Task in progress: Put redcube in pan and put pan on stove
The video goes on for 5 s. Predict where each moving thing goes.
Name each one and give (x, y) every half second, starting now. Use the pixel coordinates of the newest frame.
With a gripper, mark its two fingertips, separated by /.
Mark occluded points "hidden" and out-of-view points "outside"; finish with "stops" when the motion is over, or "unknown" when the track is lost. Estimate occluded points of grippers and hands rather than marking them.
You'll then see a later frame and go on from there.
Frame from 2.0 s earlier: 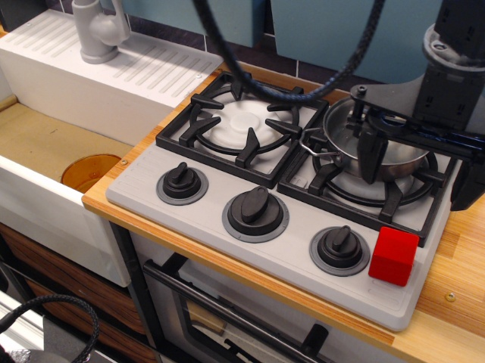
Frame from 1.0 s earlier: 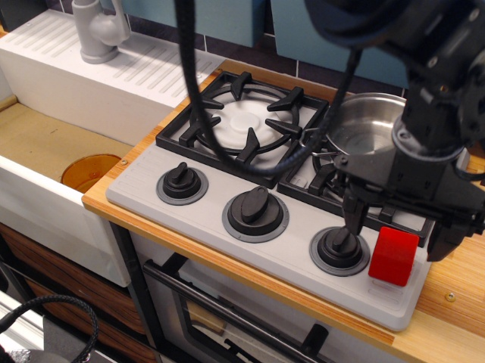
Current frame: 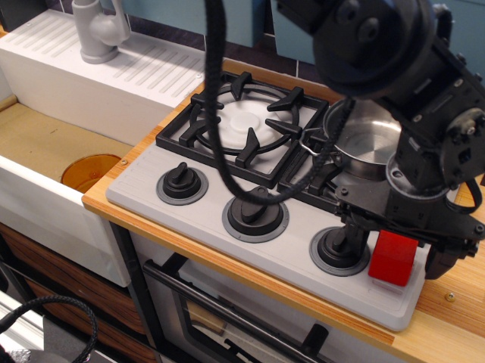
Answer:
red cube: (393, 256) (392, 243) (407, 203) (414, 116) (403, 97) (388, 109) (373, 127) (373, 127) (373, 127) (377, 126) (380, 126)
black robot gripper: (354, 255)/(431, 278) (365, 233)/(420, 254) (384, 188)/(438, 209) (391, 100)/(444, 120) (390, 70)/(445, 90) (389, 67)/(449, 91) (386, 69)/(453, 99) (315, 64)/(376, 93) (301, 91)/(359, 117) (297, 111)/(350, 135) (296, 123)/(343, 144)

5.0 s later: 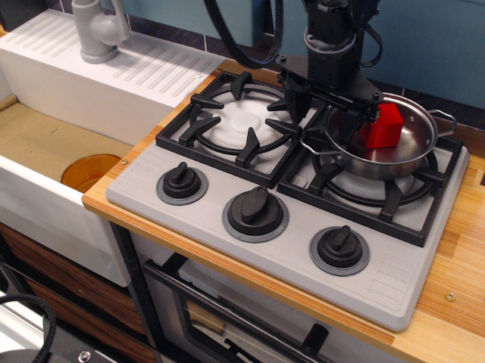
red cube: (380, 126) (377, 128) (384, 136) (427, 112) (381, 83) (339, 73) (295, 74) (273, 85) (252, 98) (247, 101) (246, 102)
silver two-handled pan: (380, 135) (375, 139) (380, 147) (405, 104) (357, 73) (314, 63) (271, 65) (250, 76) (229, 88) (223, 100) (222, 102)
black robot gripper: (296, 123)/(343, 144) (309, 135)/(329, 143) (320, 129)/(336, 136) (344, 78)/(362, 84) (299, 47)/(315, 53) (260, 41)/(272, 46) (220, 45)/(232, 51) (202, 58)/(213, 63) (183, 72)/(194, 77) (171, 75)/(199, 92) (168, 6)/(206, 23)

